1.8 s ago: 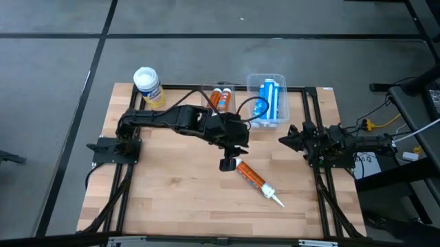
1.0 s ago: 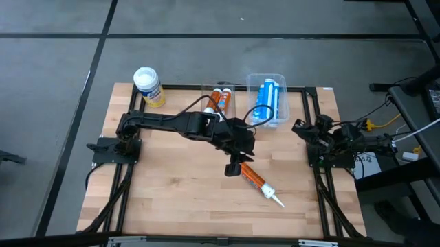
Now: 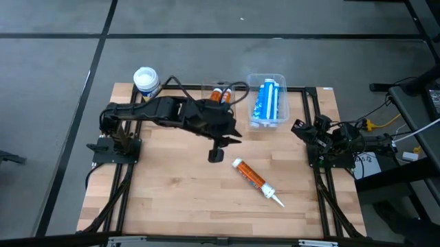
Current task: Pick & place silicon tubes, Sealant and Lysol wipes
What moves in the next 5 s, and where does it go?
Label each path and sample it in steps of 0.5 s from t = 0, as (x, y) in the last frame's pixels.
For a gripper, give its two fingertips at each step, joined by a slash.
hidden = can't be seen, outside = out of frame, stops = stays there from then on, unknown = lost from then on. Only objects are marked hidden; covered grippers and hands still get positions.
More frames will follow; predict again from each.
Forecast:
robot's left gripper: (242, 138)/(241, 142) (225, 134)/(224, 137) (202, 112)/(201, 116) (161, 93)/(161, 97) (135, 83)/(134, 88) (105, 75)/(104, 80) (96, 72)/(95, 76) (139, 97)/(138, 101) (178, 119)/(177, 125) (184, 122)/(184, 131) (184, 122)/(183, 131)
robot's right gripper: (294, 130)/(293, 130) (294, 130)/(293, 130) (293, 130)/(292, 129) (291, 127)/(290, 126) (290, 124)/(289, 123) (288, 124)/(288, 123) (288, 123)/(288, 123) (288, 123)/(287, 123) (289, 123)/(288, 122) (294, 120)/(294, 119) (278, 131)/(277, 129)

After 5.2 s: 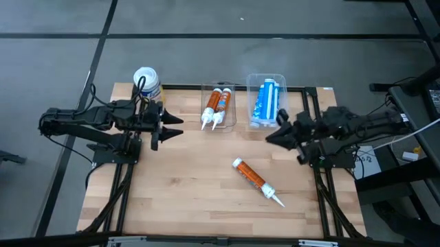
robot's left gripper: (184, 122)/(183, 131) (183, 123)/(183, 133) (192, 129)/(191, 140) (197, 134)/(197, 145) stops
robot's right gripper: (268, 139)/(267, 138) (250, 160)/(250, 159) (244, 171)/(244, 170) (241, 174)/(241, 171) (246, 177)/(247, 171) (244, 185)/(246, 178) (246, 183)/(251, 176) (253, 182)/(258, 175) (253, 184)/(259, 176) (250, 180)/(257, 170) (251, 185)/(258, 174)

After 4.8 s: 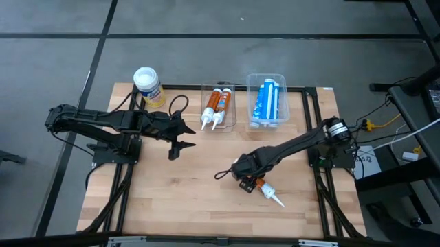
orange and white sealant tube: (255, 180) (256, 180) (255, 181) (260, 181) (264, 176) (267, 171) (267, 169) stops
small clear plastic tray: (219, 107) (219, 107) (219, 107) (219, 107) (219, 107) (219, 107) (219, 109) (219, 111) (219, 114) (218, 117) (217, 122)
orange and white sealant tube: (211, 107) (211, 107) (211, 107) (211, 107) (211, 107) (211, 107) (211, 109) (212, 113) (212, 117) (212, 122) (212, 127)
orange sealant tube with blue label: (222, 107) (222, 107) (222, 107) (222, 107) (222, 107) (222, 107) (222, 109) (222, 113) (222, 116) (222, 120) (221, 124)
robot's left gripper: (196, 134)/(196, 145) (196, 134)/(196, 144) (196, 134)/(196, 144) (196, 134)/(196, 144) (196, 131)/(195, 142) (199, 121)/(196, 131) (202, 120)/(197, 128) (202, 121)/(199, 127) (206, 130)/(204, 134) (207, 143)/(205, 147) (217, 157)/(215, 161)
robot's right gripper: (250, 182)/(258, 172) (251, 187)/(258, 177) (251, 187)/(256, 179) (253, 188)/(258, 180) (256, 183)/(259, 173) (259, 176)/(264, 167) (260, 176)/(265, 166) (260, 175)/(264, 166) (260, 175)/(264, 166) (259, 174)/(264, 165) (258, 171)/(264, 162)

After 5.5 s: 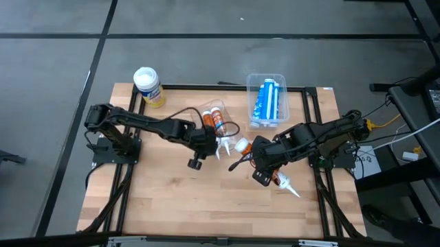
orange and white sealant tube: (264, 165) (262, 165) (262, 165) (262, 165) (262, 165) (262, 166) (263, 167) (263, 168) (262, 169) (261, 169) (253, 161)
small clear plastic tray: (216, 126) (217, 127) (217, 127) (216, 128) (214, 132) (212, 139) (211, 146) stops
orange and white sealant tube: (211, 132) (212, 133) (212, 133) (211, 134) (209, 139) (209, 145) (211, 152) stops
orange sealant tube with blue label: (221, 128) (221, 128) (221, 128) (221, 129) (220, 131) (218, 136) (216, 142) stops
robot's left gripper: (213, 151)/(211, 156) (201, 134)/(199, 138) (203, 130)/(198, 136) (202, 132)/(197, 137) (202, 144)/(200, 147) (213, 158)/(212, 160) (222, 165)/(222, 166) (224, 166)/(224, 167) (226, 170)/(226, 171) (216, 156)/(216, 156) (199, 143)/(199, 143)

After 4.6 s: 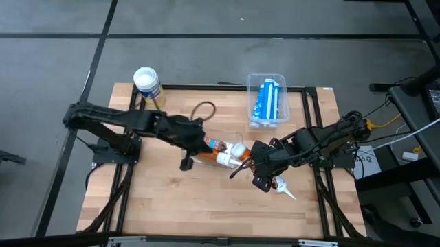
orange and white sealant tube: (261, 169) (251, 159) (241, 148) (228, 136) (221, 130) (221, 132) (219, 140) (217, 136) (217, 127) (222, 129) (228, 135)
robot's left gripper: (213, 153)/(213, 153) (196, 142)/(196, 143) (188, 137)/(188, 138) (185, 131)/(185, 131) (185, 123)/(185, 123) (191, 113)/(191, 122) (195, 114)/(195, 130) (193, 109)/(191, 125) (192, 105)/(190, 121) (192, 107)/(189, 124) (203, 116)/(201, 133)
robot's right gripper: (254, 175)/(259, 165) (248, 168)/(253, 159) (234, 154)/(238, 146) (219, 141)/(222, 133) (217, 136)/(220, 127) (217, 140)/(220, 131) (217, 148)/(218, 138) (212, 146)/(213, 136) (207, 132)/(207, 121) (219, 139)/(220, 129) (227, 143)/(228, 133)

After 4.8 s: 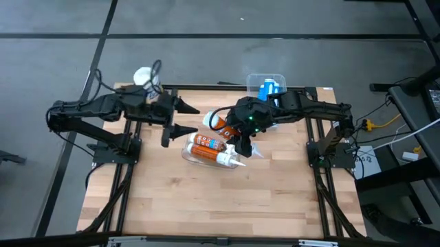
orange and white sealant tube: (229, 133) (227, 138) (225, 141) (224, 143) (224, 143) (225, 144) stops
robot's left gripper: (199, 112)/(197, 129) (204, 117)/(202, 134) (207, 119)/(205, 135) (210, 123)/(208, 139) (210, 129)/(208, 140) stops
robot's right gripper: (227, 143)/(229, 133) (227, 147)/(228, 136) (223, 153)/(224, 143) stops

